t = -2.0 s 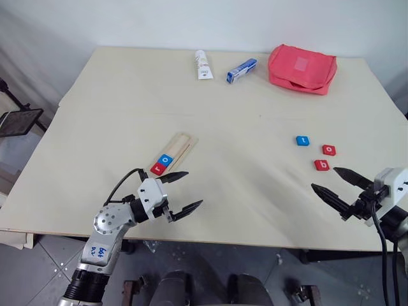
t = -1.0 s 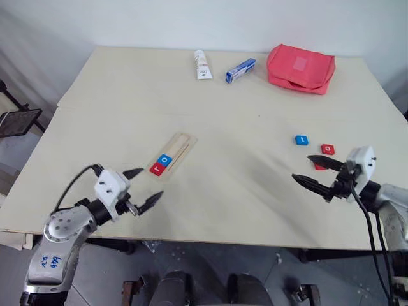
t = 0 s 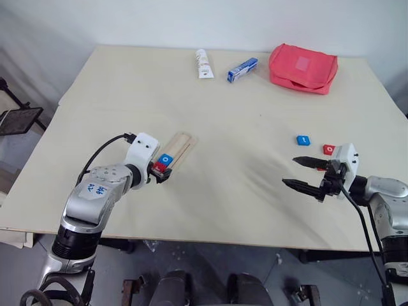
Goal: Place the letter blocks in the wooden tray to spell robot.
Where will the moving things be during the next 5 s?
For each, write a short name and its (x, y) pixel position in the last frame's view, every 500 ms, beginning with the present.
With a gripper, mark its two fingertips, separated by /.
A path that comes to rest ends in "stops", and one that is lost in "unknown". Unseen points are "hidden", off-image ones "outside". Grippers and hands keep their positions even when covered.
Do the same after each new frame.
wooden tray: (173, 156) (173, 156) (177, 153) (229, 153) (261, 178) (267, 195) (262, 198) stops
red letter r block: (159, 168) (159, 168) (162, 165) (205, 160) (231, 177) (238, 191) (235, 193) (235, 192) stops
blue letter o block: (165, 161) (165, 161) (170, 157) (217, 156) (245, 177) (251, 191) (249, 193) stops
left gripper: (152, 157)/(171, 170) (155, 159)/(175, 171) (158, 157)/(176, 169) (208, 150)/(217, 170) (237, 168)/(241, 192) (244, 182)/(247, 205) (242, 181)/(244, 208) (247, 166)/(249, 198) (226, 175)/(228, 207) (217, 169)/(220, 201) (215, 169)/(218, 201)
right gripper: (282, 180)/(293, 159) (284, 180)/(295, 159) (284, 177)/(296, 156) (291, 185)/(305, 164) (306, 201)/(324, 181) (313, 203)/(334, 183) (312, 204)/(334, 184) (320, 186)/(348, 173) (330, 173)/(361, 170) (326, 180)/(356, 177) (326, 176)/(355, 173)

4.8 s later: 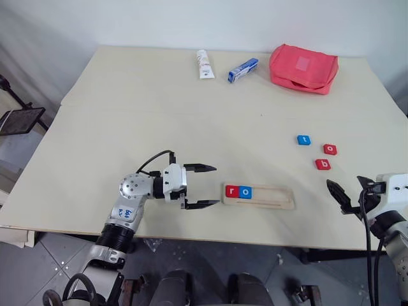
red letter b block: (322, 165) (322, 165) (321, 164) (321, 164) (317, 184) (314, 193) (313, 194) (313, 194) (313, 194) (311, 191) (286, 190)
left gripper: (217, 169)/(220, 201) (212, 170)/(215, 201) (210, 171)/(214, 203) (208, 171)/(214, 203) (206, 173)/(209, 205) (206, 176)/(208, 208) (209, 178)/(213, 211) (210, 179)/(216, 212) (207, 180)/(214, 213) (208, 175)/(214, 208) (210, 172)/(215, 204)
right gripper: (327, 180)/(357, 176) (323, 171)/(353, 168) (318, 166)/(339, 164) (313, 163)/(329, 163) (308, 182)/(325, 182) (302, 190)/(325, 190) (295, 192)/(321, 184) (303, 203)/(316, 181) (311, 209)/(312, 185) (309, 202)/(309, 184) (285, 197)/(286, 183)

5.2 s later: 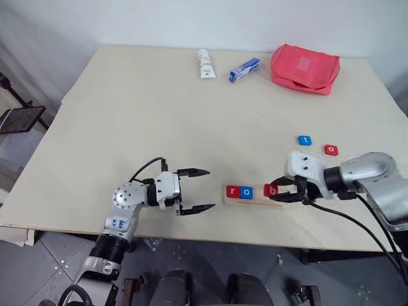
red letter b block: (271, 190) (261, 191) stops
red letter o block: (330, 150) (330, 150) (330, 150) (330, 150) (330, 150) (330, 150) (330, 150) (330, 150) (330, 150) (330, 150) (326, 162)
right gripper: (269, 198)/(270, 184) (259, 198)/(260, 185) (259, 202)/(259, 183) (265, 200)/(269, 175) (307, 166)/(329, 149) (332, 172)/(358, 161) (332, 173)/(358, 163) (330, 167)/(355, 158) (310, 150)/(339, 146) (314, 150)/(337, 147) (312, 161)/(333, 160)

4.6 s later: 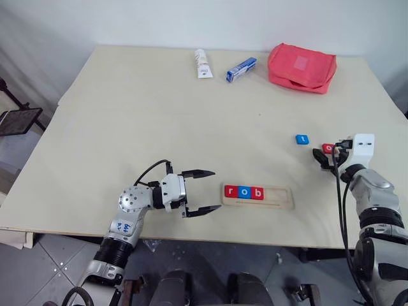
red letter o block: (330, 150) (325, 165) (320, 180) (317, 191) (313, 195) (311, 195) (308, 192) (300, 187) (291, 184) (275, 192) (272, 194)
left gripper: (215, 173)/(221, 205) (212, 176)/(217, 208) (209, 178)/(212, 211) (207, 180)/(210, 212) (206, 179)/(208, 212) (206, 179)/(208, 212) (206, 179)/(208, 212) stops
right gripper: (313, 149)/(337, 147) (311, 164)/(332, 163) (310, 180)/(328, 179) (308, 191)/(325, 191) (299, 198)/(322, 192) (301, 206)/(320, 188) (306, 206)/(315, 183) (300, 197)/(305, 179) (291, 192)/(293, 177) (276, 201)/(276, 184) (273, 204)/(272, 180)

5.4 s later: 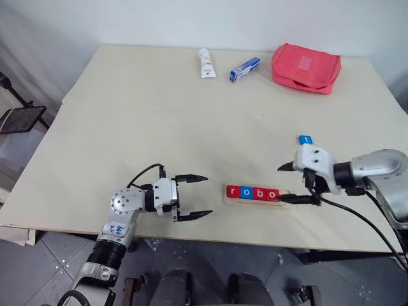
blue letter t block: (303, 140) (303, 140) (300, 138) (304, 153) (309, 169) (314, 184) (316, 193) (316, 196) (316, 196) (316, 196) (312, 198)
left gripper: (208, 178)/(213, 211) (214, 175)/(218, 207) (214, 177)/(217, 209) (209, 176)/(213, 208) (204, 176)/(209, 208) (200, 175)/(205, 207) (196, 177)/(202, 209) (196, 177)/(201, 208) (201, 180)/(206, 212) (199, 184)/(205, 217) (200, 182)/(206, 215)
right gripper: (275, 197)/(277, 170) (292, 147)/(316, 135) (290, 136)/(309, 135) (295, 152)/(313, 151) (299, 168)/(317, 167) (305, 184)/(322, 183) (307, 194)/(325, 192) (303, 208)/(331, 197) (319, 214)/(326, 186) (312, 207)/(311, 187) (310, 205)/(311, 191)

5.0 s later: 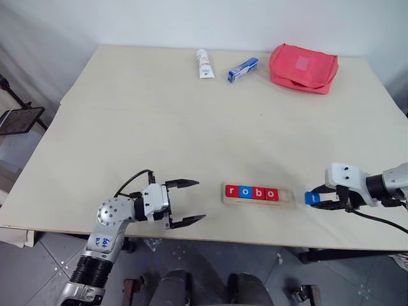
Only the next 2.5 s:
blue letter t block: (312, 198) (298, 195) (287, 195) stops
left gripper: (200, 182)/(206, 215) (202, 182)/(208, 214) (201, 180)/(209, 212) (199, 173)/(207, 204) (197, 166)/(206, 196) (188, 157)/(197, 187)
right gripper: (310, 205)/(311, 191) (296, 202)/(296, 188) (288, 203)/(289, 188) (300, 208)/(302, 187) (311, 213)/(316, 187) (327, 218)/(333, 189)

